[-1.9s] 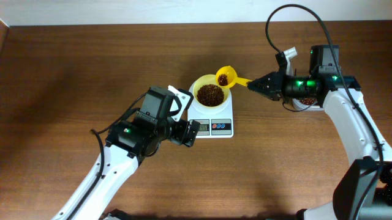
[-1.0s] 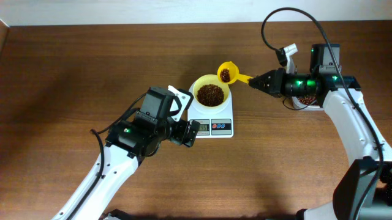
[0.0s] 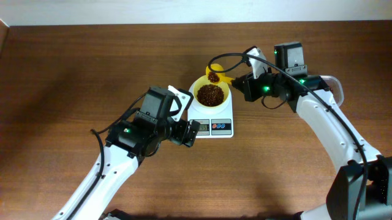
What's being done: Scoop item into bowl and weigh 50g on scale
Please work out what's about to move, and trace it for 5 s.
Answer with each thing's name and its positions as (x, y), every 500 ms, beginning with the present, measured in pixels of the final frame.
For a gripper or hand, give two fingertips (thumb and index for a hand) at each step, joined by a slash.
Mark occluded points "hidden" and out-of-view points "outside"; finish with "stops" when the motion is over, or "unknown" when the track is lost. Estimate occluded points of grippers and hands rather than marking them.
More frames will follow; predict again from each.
yellow scoop: (222, 76) (222, 78) (222, 78) (221, 79) (221, 83) (219, 86) (218, 82) stops

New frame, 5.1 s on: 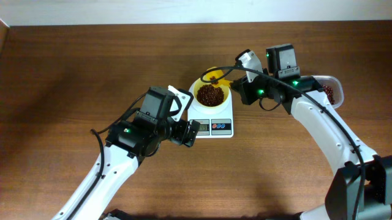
yellow scoop: (221, 79) (218, 80) (216, 81) (219, 84) (217, 86) (222, 80) (267, 73) (327, 79) (330, 95) (330, 101) (329, 103)
robot's right gripper: (233, 85)/(233, 85) (231, 85)/(232, 85) (231, 89)/(231, 89) (231, 90)/(231, 90) (229, 90)/(229, 90) (226, 91)/(226, 91) (267, 73)/(267, 73) (343, 98)/(343, 98) (328, 92)/(337, 106) (329, 101)/(347, 122) (328, 94)/(344, 115)

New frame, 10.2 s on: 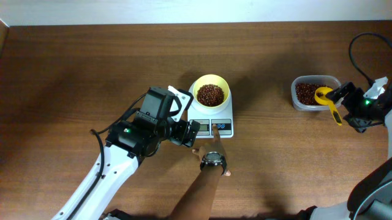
human hand with wristwatch: (229, 174)/(214, 125) (229, 174)/(215, 124) (232, 157)/(222, 130) (216, 189)/(204, 178) outside outside outside outside outside outside outside
robot's right gripper: (327, 95)/(343, 116) (327, 95)/(343, 116) (327, 95)/(343, 116) (327, 95)/(343, 116) (327, 94)/(343, 116) (331, 98)/(350, 119) (333, 76)/(358, 93) (347, 75)/(383, 87) (302, 97)/(344, 93) (294, 127)/(332, 123) (286, 127)/(321, 125)

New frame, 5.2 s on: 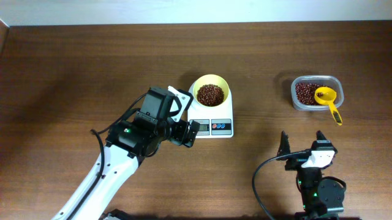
robot's left gripper: (171, 117)/(198, 129) (171, 117)/(198, 129) (171, 117)/(198, 129) (171, 117)/(198, 129) (151, 104)/(182, 114) (101, 99)/(140, 100) (98, 119)/(134, 119) (101, 123)/(137, 123) (106, 125)/(141, 127) (95, 124)/(135, 126) (108, 128)/(143, 131)

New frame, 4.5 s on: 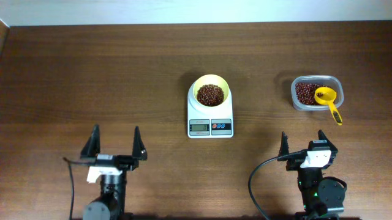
robot's left gripper: (95, 124)/(135, 126) (108, 128)/(143, 131) (96, 124)/(136, 126) (111, 132)/(144, 135) stops

